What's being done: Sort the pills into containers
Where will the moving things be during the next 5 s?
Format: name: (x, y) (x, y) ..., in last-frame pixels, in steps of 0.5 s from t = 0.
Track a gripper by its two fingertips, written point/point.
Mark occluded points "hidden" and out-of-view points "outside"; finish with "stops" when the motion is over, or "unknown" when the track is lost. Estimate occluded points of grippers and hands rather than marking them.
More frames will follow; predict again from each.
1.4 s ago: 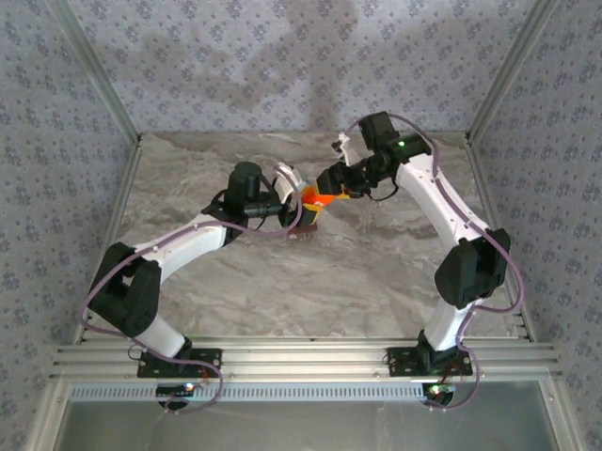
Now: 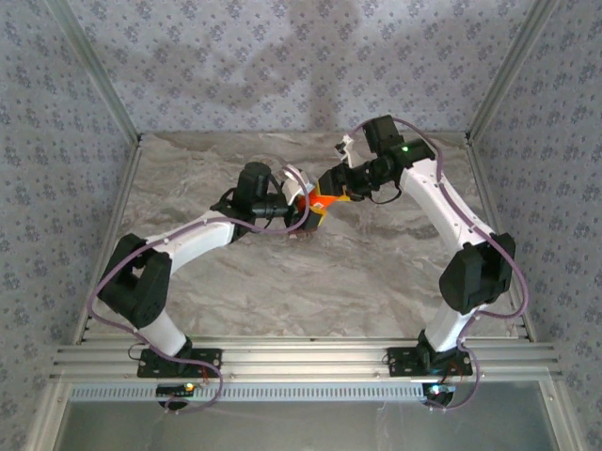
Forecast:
orange bottle cap: (329, 193) (328, 188) (327, 182) stops
robot's right gripper: (318, 193)/(329, 197) (318, 192)/(330, 196) (343, 185)/(359, 192) (337, 163)/(355, 178) (317, 170)/(333, 181) (317, 173)/(330, 181) (317, 180)/(327, 179) (319, 178)/(333, 179) (311, 174)/(324, 176) (317, 179)/(326, 180) (322, 178)/(335, 179)

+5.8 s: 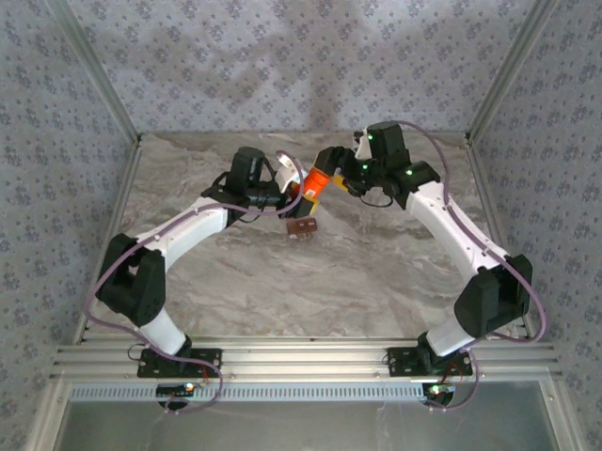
robot's right gripper: (316, 165)/(333, 180) (312, 170)/(324, 179) (311, 172)/(319, 173) (320, 164)/(334, 170) (311, 162)/(330, 175) (312, 167)/(322, 174) (315, 173)/(322, 172) (335, 157)/(352, 170) (316, 165)/(334, 177) (310, 172)/(326, 181) (312, 169)/(328, 179)

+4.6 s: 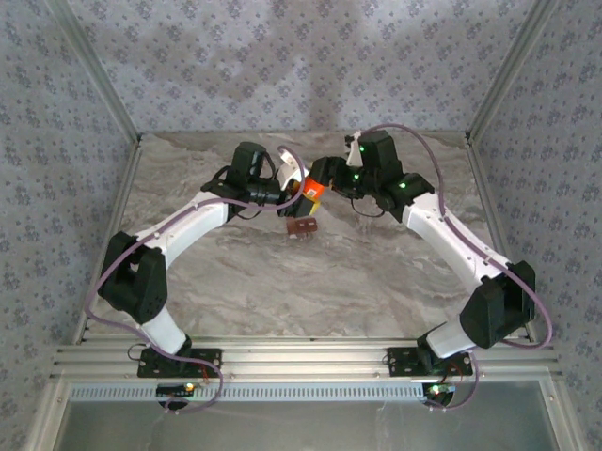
orange pill bottle: (310, 189) (311, 189) (313, 189) (309, 186) (305, 185) (305, 185) (304, 182) (303, 179) stops
orange bottle cap: (321, 177) (321, 176) (324, 178) (322, 177) (318, 176) (317, 175) (316, 171) (315, 166) stops
robot's left gripper: (312, 191)/(318, 203) (313, 191)/(318, 203) (314, 191)/(319, 204) (307, 191)/(312, 204) (303, 186)/(309, 200) (302, 188)/(308, 203) (301, 180)/(309, 194) (301, 176)/(309, 190) (302, 178)/(310, 192) stops
robot's right gripper: (311, 172)/(324, 180) (312, 169)/(327, 178) (318, 173)/(327, 177) (333, 159)/(343, 166) (318, 152)/(333, 166) (311, 165)/(327, 179) (313, 165)/(328, 178) (312, 166)/(326, 179) (310, 166)/(320, 175) (315, 171)/(322, 173) (316, 169)/(328, 168)

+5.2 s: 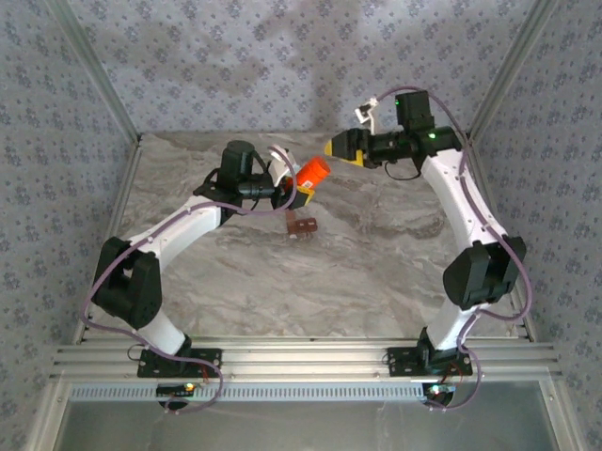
robot's right gripper: (326, 151)/(340, 157) (311, 153)/(330, 169) (311, 160)/(324, 170) (311, 161)/(320, 163) (316, 159)/(321, 156) (318, 162)/(324, 159) (318, 159)/(323, 156) (320, 154)/(329, 152) (331, 137)/(349, 152) (312, 151)/(331, 166) (311, 157)/(325, 168)

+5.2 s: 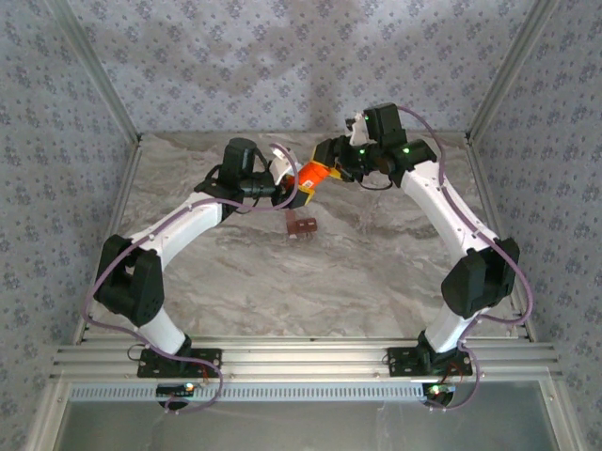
orange pill bottle: (309, 177) (310, 173) (309, 173) (302, 177) (289, 179) (279, 179) (274, 186) (271, 197) (270, 207) (273, 212) (276, 219)
orange bottle cap: (322, 166) (324, 162) (334, 152) (361, 180) (375, 216) (374, 228) stops
robot's left gripper: (307, 178)/(313, 192) (307, 176)/(314, 190) (307, 176)/(313, 190) (303, 180)/(310, 193) (284, 178)/(296, 190) (275, 179)/(288, 190) (262, 185)/(276, 196) (257, 200)/(270, 210) (263, 211)/(275, 221) (269, 214)/(280, 225) (271, 221)/(281, 232)
robot's right gripper: (313, 160)/(323, 169) (315, 160)/(322, 161) (333, 143)/(337, 144) (358, 162)/(369, 166) (367, 215)/(382, 216) (364, 227)/(387, 229) (359, 208)/(384, 212) (318, 216)/(343, 214) (318, 214)/(341, 215) (317, 209)/(340, 212) (316, 214)/(338, 217)

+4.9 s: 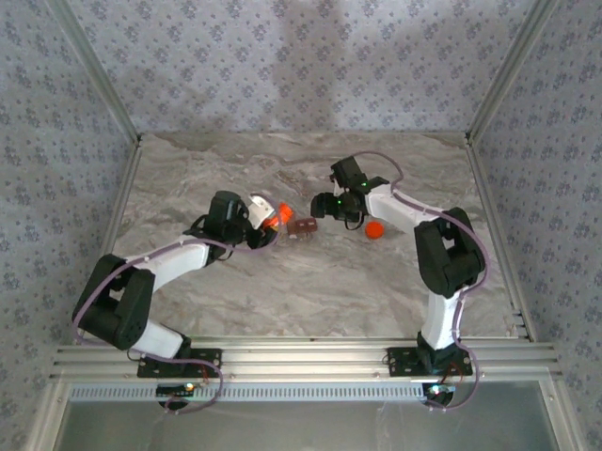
orange pill bottle: (276, 218) (279, 225) stops
robot's left gripper: (270, 219)/(280, 230) (273, 227)/(283, 238) (273, 234)/(282, 245) (274, 234)/(284, 244) (275, 231)/(285, 240) (274, 234)/(285, 242) stops
robot's right gripper: (316, 212)/(339, 215) (311, 212)/(331, 214) (309, 213)/(325, 215) (308, 216)/(322, 218) (307, 217)/(321, 219) (307, 217)/(320, 219) stops

